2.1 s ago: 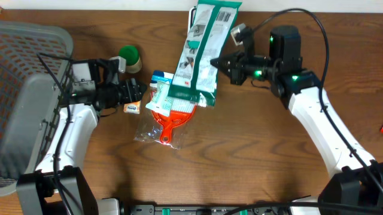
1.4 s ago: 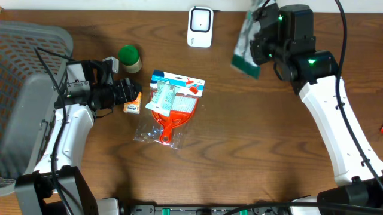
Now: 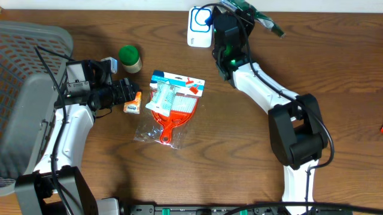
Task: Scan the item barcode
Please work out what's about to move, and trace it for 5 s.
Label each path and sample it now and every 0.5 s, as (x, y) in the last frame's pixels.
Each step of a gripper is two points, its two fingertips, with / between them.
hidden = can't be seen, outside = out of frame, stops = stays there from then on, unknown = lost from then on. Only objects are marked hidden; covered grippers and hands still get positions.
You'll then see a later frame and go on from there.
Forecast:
green and white glove package: (248, 12) (230, 24) (226, 24) (224, 24) (254, 18) (276, 33) (275, 44) (275, 44) (299, 44) (326, 54) (351, 54)
robot's right gripper: (251, 12)/(251, 12) (237, 34)/(237, 34) (229, 36)/(229, 36) (232, 32)/(232, 32) (261, 1)/(261, 1) (282, 45)/(282, 45) (274, 55)/(274, 55) (275, 56)/(275, 56) (307, 53)/(307, 53) (323, 57)/(323, 57) (357, 54)/(357, 54)

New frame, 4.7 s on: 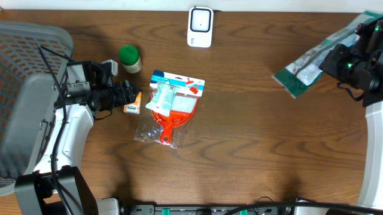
green and white glove package: (329, 53) (366, 55) (358, 55) (314, 26) (274, 14) (256, 14) (245, 18) (232, 23) (225, 25) (226, 26) (226, 29)
robot's right gripper: (329, 58)/(329, 58) (373, 55)/(373, 55) (356, 56)/(356, 56) (312, 40)/(312, 40) (273, 43)/(273, 43) (261, 23)/(261, 23) (247, 25)/(247, 25) (237, 35)/(237, 35) (231, 37)/(231, 37) (230, 37)/(230, 37) (228, 43)/(228, 43)

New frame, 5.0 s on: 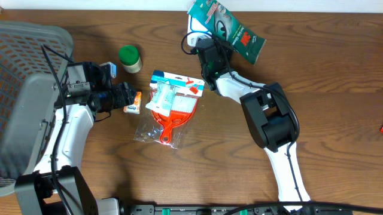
green and white glove package: (226, 29) (225, 28) (219, 24) hidden (314, 33) (367, 56) (377, 55) (380, 89) (379, 96) (378, 101) (378, 101)
robot's left gripper: (121, 95)/(137, 91) (121, 95)/(137, 91) (121, 95)/(137, 91) (121, 95)/(137, 92) (122, 96)/(137, 93) (122, 97)/(137, 93) (123, 103)/(138, 98) (123, 105)/(139, 100) (124, 106)/(139, 100) (124, 106)/(139, 100) (123, 102)/(138, 96)
robot's right gripper: (228, 43)/(228, 43) (228, 43)/(228, 43) (224, 35)/(224, 35) (246, 25)/(246, 25) (305, 37)/(305, 37) outside outside outside outside outside outside

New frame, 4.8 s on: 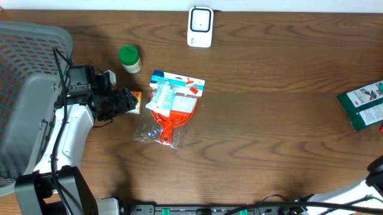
mint green wipes packet: (162, 99) (162, 99) (162, 99) (162, 99) (162, 99) (162, 99) (163, 99) (165, 98) (166, 98) (173, 93) (183, 90)
robot's left gripper: (124, 106)/(139, 99) (120, 91)/(136, 86) (122, 97)/(139, 96) (146, 106)/(162, 108) (148, 104)/(162, 105) (148, 101)/(162, 102) (149, 105)/(163, 106) (156, 105)/(163, 105) (160, 105)/(161, 105) (168, 99)/(168, 99) (176, 96)/(176, 96)
robot's right gripper: outside (345, 28)/(366, 30) (290, 38)/(318, 38) (291, 44)/(320, 44) (291, 44)/(320, 44) (290, 45)/(318, 44) stops

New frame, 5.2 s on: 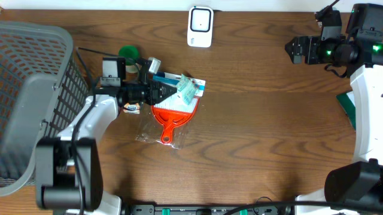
mint green wipes packet: (186, 89) (172, 103) (166, 108) (166, 108) (166, 108) (165, 108) (166, 108) (165, 108) (163, 107) (160, 106) (177, 93)
robot's left gripper: (176, 91)/(177, 91) (174, 81)/(175, 81) (152, 101)/(162, 102) (135, 111)/(147, 110) (131, 115)/(144, 112) (132, 117)/(146, 113) (134, 122)/(147, 118) stops
robot's right gripper: (286, 47)/(314, 45) (285, 49)/(313, 47) (259, 60)/(281, 57) (208, 86)/(222, 78) (185, 102)/(191, 98) (179, 108)/(185, 105) (182, 109)/(188, 107) (177, 114)/(183, 111) (180, 111)/(180, 111) (175, 107)/(175, 107) (183, 83)/(183, 83)

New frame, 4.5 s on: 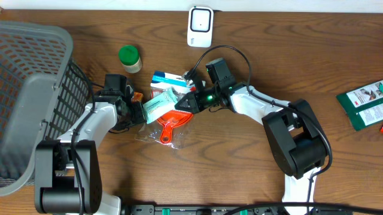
mint green wipes packet: (160, 106) (177, 93) (183, 81) (175, 76) (175, 76) (175, 76) (175, 76) (175, 76) (175, 76) (174, 75) (173, 73)
small orange tissue pack: (133, 103) (133, 103) (133, 103) (134, 99) (134, 93) stops
grey plastic basket: (31, 107) (31, 107) (31, 107) (31, 107) (31, 107) (31, 107) (31, 107) (31, 107) (27, 105) (23, 104) (22, 103)
robot's left gripper: (134, 121)/(147, 117) (134, 121)/(147, 117) (134, 121)/(147, 116) (133, 118)/(148, 114) (141, 101)/(156, 96) (140, 89)/(156, 83) (141, 87)/(156, 81) (144, 76)/(159, 69) (137, 77)/(151, 70) (126, 79)/(140, 71) (126, 80)/(140, 72)
robot's right gripper: (175, 107)/(175, 107) (183, 83)/(183, 83) (189, 73)/(189, 73) (194, 74)/(213, 81) (195, 85)/(213, 81) (194, 87)/(206, 80) (191, 83)/(207, 71) (182, 81)/(196, 71) (175, 93)/(187, 82) (174, 91)/(189, 78) (176, 87)/(183, 81)

